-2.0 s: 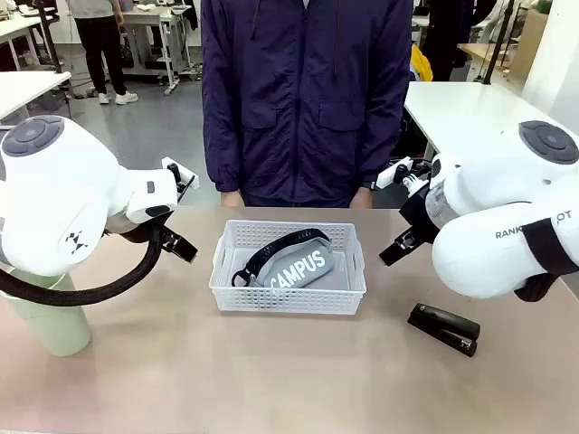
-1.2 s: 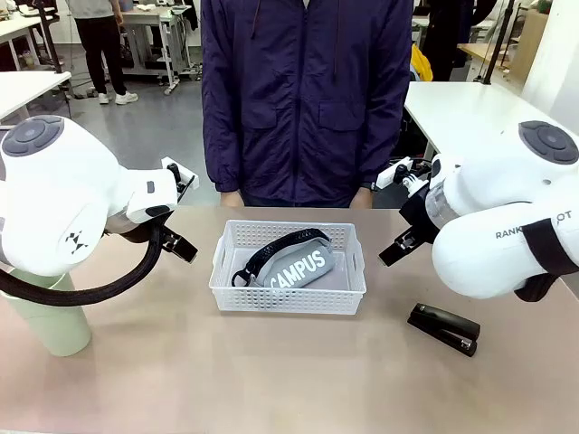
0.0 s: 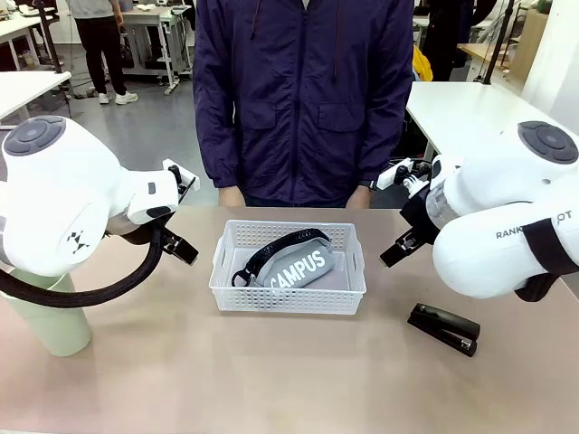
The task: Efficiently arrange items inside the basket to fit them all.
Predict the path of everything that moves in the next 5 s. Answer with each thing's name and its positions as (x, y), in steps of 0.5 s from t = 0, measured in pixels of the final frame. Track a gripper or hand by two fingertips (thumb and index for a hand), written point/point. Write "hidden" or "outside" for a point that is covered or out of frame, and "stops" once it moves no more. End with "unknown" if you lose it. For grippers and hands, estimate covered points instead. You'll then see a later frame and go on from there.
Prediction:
grey pencil pouch with black zipper: (290, 261) (290, 261) (290, 261) (290, 261) (307, 262) (328, 262) stops
hand on the left: (244, 216)/(237, 230) (245, 217)/(238, 231) (252, 201)/(246, 211) (277, 242)/(239, 259) (306, 254)/(278, 276) (337, 259)/(327, 285) (287, 241)/(279, 262) (237, 224)/(230, 239) (226, 221)/(220, 234) stops
hand on the right: (344, 215)/(350, 229) (345, 215)/(351, 229) (328, 203)/(335, 212) (310, 222)/(316, 239) (314, 226)/(323, 245) (323, 227)/(337, 246) (325, 222)/(336, 238) (328, 216)/(335, 230) stops
robot's left gripper: (192, 259)/(161, 240) (193, 265)/(158, 254) (114, 189)/(92, 218) outside outside outside stops
robot's right gripper: (414, 239)/(384, 260) (437, 257)/(402, 269) (495, 212)/(482, 182) outside outside outside outside outside (572, 202)/(535, 177) (524, 224)/(478, 214) (523, 220)/(478, 210)

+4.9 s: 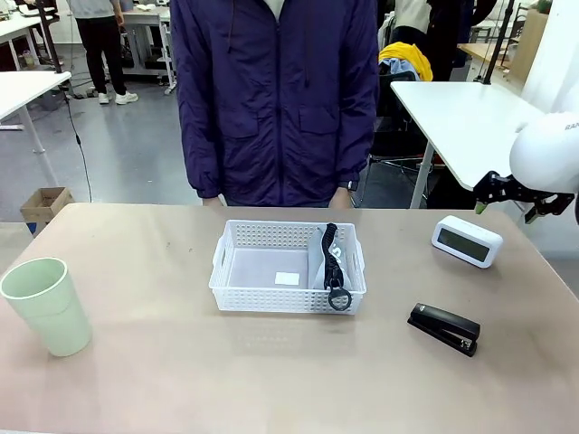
hand on the left: (224, 222)/(218, 235) (245, 221)/(238, 235) (249, 221)/(242, 235) (236, 222)/(229, 235) (237, 222)/(230, 236) stops
hand on the right: (327, 217)/(333, 231) (346, 218)/(353, 231) (352, 219)/(359, 232) (344, 219)/(350, 233) stops
robot's right gripper: (527, 221)/(481, 211) (522, 218)/(477, 207) (516, 212)/(473, 206) (509, 212)/(469, 211) (504, 210)/(465, 209) (503, 208)/(476, 222) (486, 214)/(476, 230) (485, 214)/(475, 230) (483, 210)/(472, 227) (473, 225)/(466, 243) (468, 237)/(463, 256)

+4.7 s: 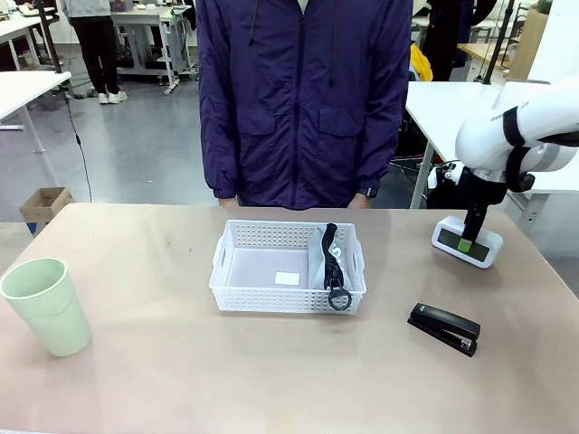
white digital clock: (467, 241) (467, 241) (468, 241) (471, 239) (483, 229) (495, 218) (512, 221) (517, 226) (496, 215) (418, 207) (327, 212)
robot's right gripper: (470, 231)/(463, 249) (467, 238)/(462, 257) (466, 242)/(461, 256) (462, 249)/(460, 253) (463, 243)/(460, 254) (475, 234)/(470, 242) (505, 225)/(501, 233) (510, 232)/(504, 241) (504, 229)/(498, 238) (411, 200)/(401, 211) (312, 221)/(296, 230)

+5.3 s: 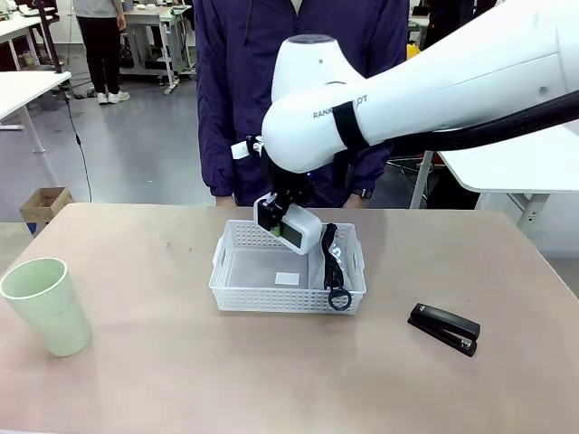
white digital clock: (288, 223) (281, 241) (278, 252) (278, 257) (277, 262) (277, 261) (277, 261) (277, 261) (274, 265) (265, 279) (265, 282)
hand on the left: (238, 221)/(231, 234) (240, 221)/(232, 234) (241, 221)/(233, 234) (241, 221)/(233, 234) (241, 221)/(233, 234) (238, 220)/(231, 233) (241, 204)/(233, 219) (256, 201)/(241, 232) (265, 221)/(243, 257) (256, 239)/(228, 272) (242, 233)/(222, 258)
hand on the right: (341, 221)/(347, 234) (342, 221)/(348, 234) (342, 221)/(348, 234) (342, 221)/(348, 234) (342, 221)/(348, 234) (342, 220)/(348, 233) (327, 204)/(333, 216) (303, 206)/(313, 241) (297, 227)/(308, 269) (305, 233)/(306, 277) (314, 226)/(317, 259)
robot's right gripper: (291, 225)/(275, 235) (278, 237)/(264, 247) (281, 257)/(269, 268) (280, 257)/(268, 267) (282, 254)/(266, 270) (281, 247)/(261, 266) (311, 199)/(288, 213) (422, 184)/(412, 171) (536, 209)/(551, 172) (534, 231)/(559, 196) (542, 226)/(567, 191)

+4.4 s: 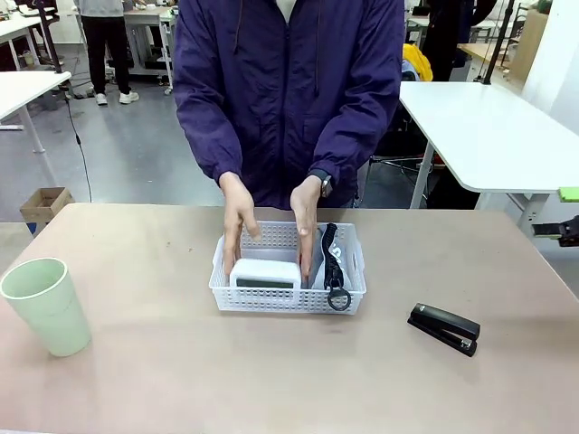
hand on the left: (259, 241)/(229, 275) (245, 234)/(223, 261) (231, 228)/(218, 247) (220, 223)/(213, 236) (219, 225)/(212, 239) (221, 225)/(214, 239) (235, 222)/(228, 235) (245, 220)/(237, 233) stops
hand on the right: (303, 234)/(304, 280) (312, 228)/(315, 262) (321, 221)/(326, 244) (328, 216)/(335, 230) (328, 217)/(334, 231) (332, 218)/(338, 231) (343, 218)/(350, 232) (349, 219)/(355, 232) (348, 218)/(354, 232) stops
robot's right gripper: (535, 230)/(560, 195) (542, 227)/(567, 191) (541, 227)/(566, 191) (541, 227)/(566, 191) (534, 229)/(553, 194) (483, 252)/(452, 223) (494, 314)/(439, 309) (516, 311)/(458, 311) (513, 313)/(456, 313) (506, 324)/(462, 336) (478, 279)/(463, 311)

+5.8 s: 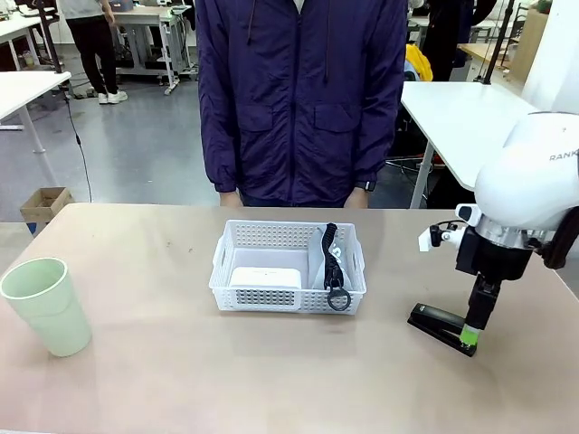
black stapler: (445, 328) (445, 328) (445, 328) (445, 328) (445, 328) (446, 325) (446, 323) (445, 320) (457, 290) (458, 284) (416, 244)
robot's right gripper: (478, 319)/(469, 343) (460, 304)/(444, 327) (458, 308)/(443, 332) (445, 314)/(433, 341) (444, 312)/(433, 340) (441, 327)/(439, 334) (443, 322)/(439, 334) (443, 321)/(438, 333) (451, 290)/(443, 297) (452, 285)/(443, 292) (418, 250)/(409, 260)

